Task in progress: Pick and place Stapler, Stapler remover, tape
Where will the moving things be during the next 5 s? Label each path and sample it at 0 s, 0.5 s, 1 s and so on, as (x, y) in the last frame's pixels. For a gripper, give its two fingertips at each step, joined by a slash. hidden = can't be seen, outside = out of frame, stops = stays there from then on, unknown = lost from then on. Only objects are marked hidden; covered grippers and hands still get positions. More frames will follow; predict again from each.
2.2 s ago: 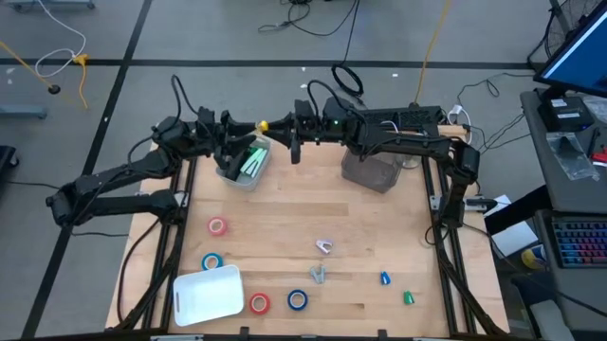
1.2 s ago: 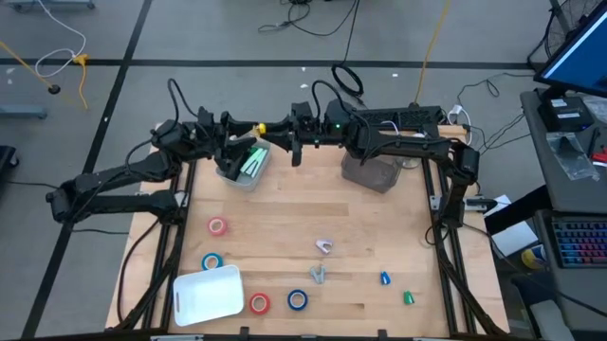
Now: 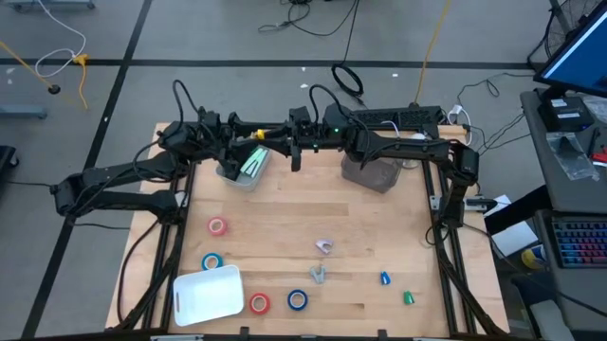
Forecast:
robot's left gripper: (264, 125)/(262, 139) (263, 128)/(262, 136) (263, 131)/(262, 134) (263, 130)/(263, 133) (260, 121)/(260, 124) (250, 132)/(253, 134) (252, 145)/(255, 146) (251, 150)/(254, 151) (248, 148)/(252, 149) (247, 148)/(255, 151) (255, 141)/(262, 144)
robot's right gripper: (260, 140)/(260, 137) (260, 140)/(260, 136) (260, 141)/(260, 136) (261, 143)/(261, 136) (266, 143)/(268, 132) (272, 140)/(275, 130) stops

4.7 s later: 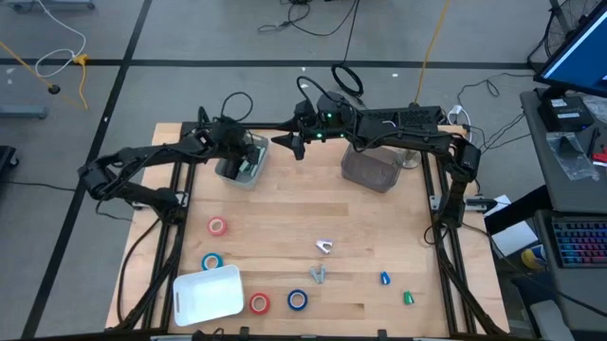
robot's left gripper: (250, 147)/(259, 150) (254, 137)/(260, 143) (252, 145)/(253, 155) (240, 154)/(238, 166) (234, 164)/(231, 176) (236, 176)/(231, 188) (232, 186)/(225, 197) stops
robot's right gripper: (272, 139)/(276, 129) (273, 140)/(277, 130) (270, 141)/(274, 132) (271, 143)/(275, 131) (295, 146)/(301, 131) (303, 163)/(311, 147) (325, 194)/(328, 179) (352, 221)/(351, 206) (383, 269)/(384, 262) (412, 296)/(420, 293) (405, 292)/(412, 289)

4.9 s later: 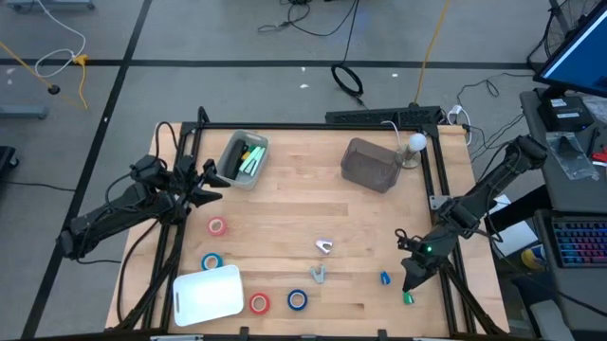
robot's right gripper: (405, 292)/(412, 290) (399, 287)/(408, 288) (403, 287)/(415, 285) (405, 283)/(419, 281) (409, 288)/(424, 286) (407, 296)/(420, 290) (408, 304)/(422, 301) (404, 302)/(418, 301) (402, 295)/(415, 295) (403, 299)/(416, 298) (405, 302)/(417, 301)

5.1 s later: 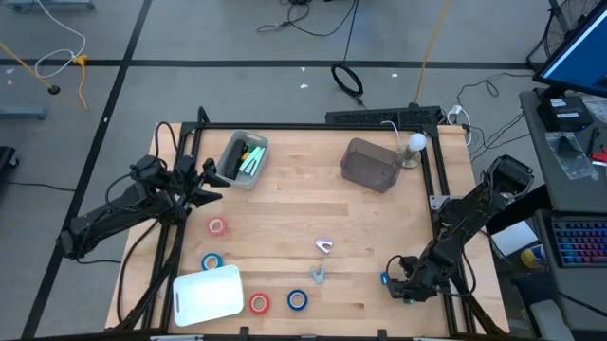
small green stapler remover: (408, 297) hidden hidden (388, 278) (361, 252) (333, 223) (310, 219) (305, 217) stops
robot's left gripper: (231, 185)/(224, 196) (231, 185)/(224, 196) (232, 178)/(227, 188) (230, 172)/(225, 181) (241, 181)/(236, 187) (254, 194)/(247, 198) (278, 199)/(275, 204) (298, 210)/(296, 216) (310, 213)/(309, 220) (312, 214)/(311, 220) (312, 214)/(312, 216)
robot's right gripper: (405, 301)/(416, 300) (407, 301)/(412, 300) (398, 294)/(402, 294) (397, 297)/(400, 297) (357, 257)/(358, 257) (329, 229)/(330, 228) (306, 225)/(307, 223) (301, 223)/(302, 221) stops

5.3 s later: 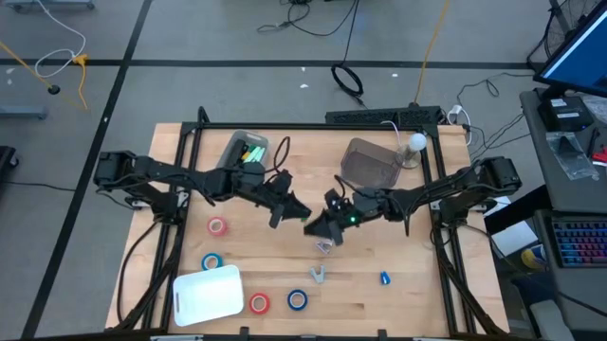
small green stapler remover: (305, 216) (297, 207) hidden hidden hidden hidden hidden hidden hidden (242, 178) (242, 178)
robot's left gripper: (311, 211)/(311, 213) (302, 202)/(302, 205) (265, 173)/(267, 176) (243, 159)/(246, 161) (243, 164)/(246, 167) (240, 172)/(243, 175) (242, 174)/(244, 178) (240, 173)/(245, 180) (248, 167)/(253, 173) (244, 178)/(248, 185) (243, 188)/(245, 195)
robot's right gripper: (304, 235)/(304, 231) (311, 253)/(312, 249) (311, 254)/(312, 249) (311, 253)/(311, 249) (311, 253)/(311, 249) (311, 253)/(311, 249) (311, 253)/(311, 249) (311, 253)/(311, 249) (311, 253)/(311, 249) (317, 261)/(318, 257) (358, 270)/(363, 266)

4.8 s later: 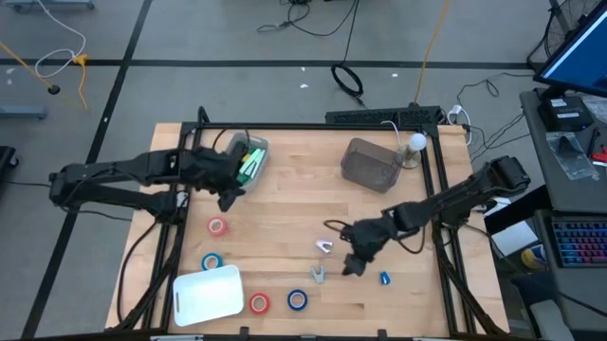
robot's right gripper: (343, 274)/(346, 270) (371, 268)/(378, 266) (385, 273)/(394, 273) (383, 277)/(392, 277) (382, 277)/(391, 277) (380, 275)/(389, 274) (383, 276)/(391, 275) (382, 277)/(391, 276) (382, 277)/(391, 276) (382, 280)/(392, 277) (383, 287)/(395, 283)

